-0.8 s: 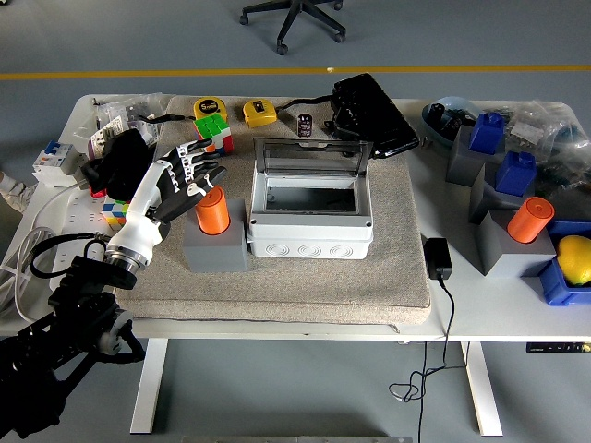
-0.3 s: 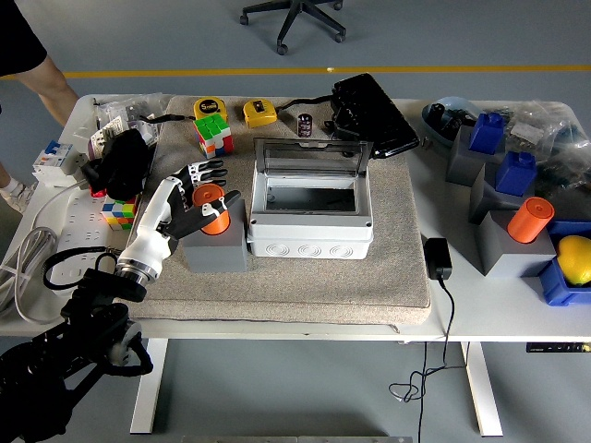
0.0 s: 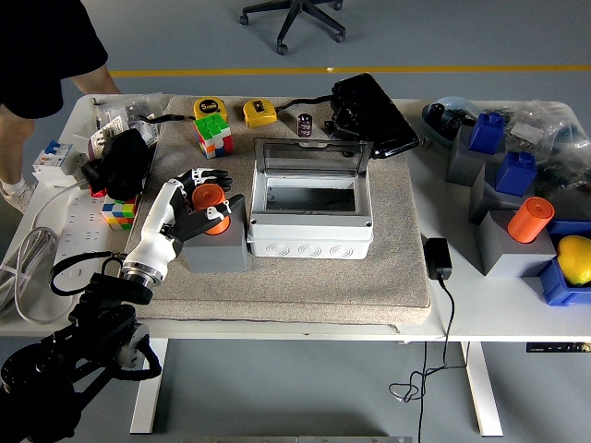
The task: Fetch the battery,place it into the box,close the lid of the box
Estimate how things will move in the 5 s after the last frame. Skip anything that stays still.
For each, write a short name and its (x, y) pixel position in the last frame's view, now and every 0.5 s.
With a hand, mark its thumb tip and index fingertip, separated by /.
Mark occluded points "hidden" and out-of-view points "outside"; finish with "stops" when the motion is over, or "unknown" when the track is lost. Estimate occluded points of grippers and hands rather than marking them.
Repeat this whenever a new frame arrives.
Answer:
orange cylindrical battery: (211, 209) (215, 211) (218, 212) (219, 203) (250, 187) (314, 185) (330, 191) (315, 198) (308, 207) (317, 210) (319, 210)
black and white robot hand: (243, 197)/(227, 173) (251, 201)/(235, 176) (255, 199)/(240, 184) (254, 182)/(239, 186) (288, 179)/(271, 172) (356, 205)/(336, 169) (370, 219)/(351, 175) (357, 219)/(337, 178) (364, 214)/(342, 177) (389, 205)/(371, 162) (404, 168)/(383, 123)
human hand with bracelet on the left: outside outside (100, 92)/(91, 99) (139, 80)/(131, 87) (179, 64)/(174, 71) (174, 70)/(169, 76) (172, 74)/(167, 81) stops
human hand with watch on the right: outside outside (255, 13)/(261, 22) (310, 66)/(318, 82) (292, 133)/(306, 151) (290, 142)/(302, 161) (293, 142)/(304, 162) (293, 141)/(306, 161) (293, 141)/(306, 161) (292, 142)/(305, 161) (284, 139)/(297, 163)

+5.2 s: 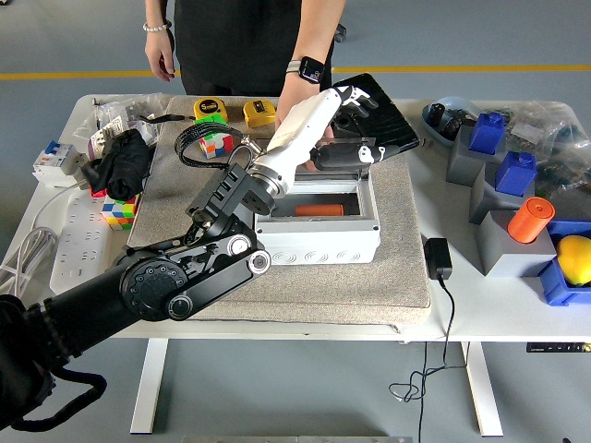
tinted transparent box lid: (315, 158) (316, 163) (318, 182) (316, 197) stops
black and white robot hand: (399, 150)/(377, 105) (374, 175)/(351, 138) (381, 199)/(358, 162) (388, 188)/(368, 154) (250, 90)/(249, 79) (128, 48)/(152, 55) (90, 42)/(116, 52) (89, 44)/(115, 54) stops
human hand with bracelet on the left: (173, 76)/(168, 82) (173, 75)/(168, 81) (173, 68)/(168, 74) (163, 37)/(158, 41) outside outside outside outside outside outside outside
human hand with watch on the right: (280, 136)/(293, 163) (280, 137)/(293, 162) (281, 141)/(293, 158) (274, 141)/(293, 152) (7, 66)/(1, 73) outside outside outside outside outside outside

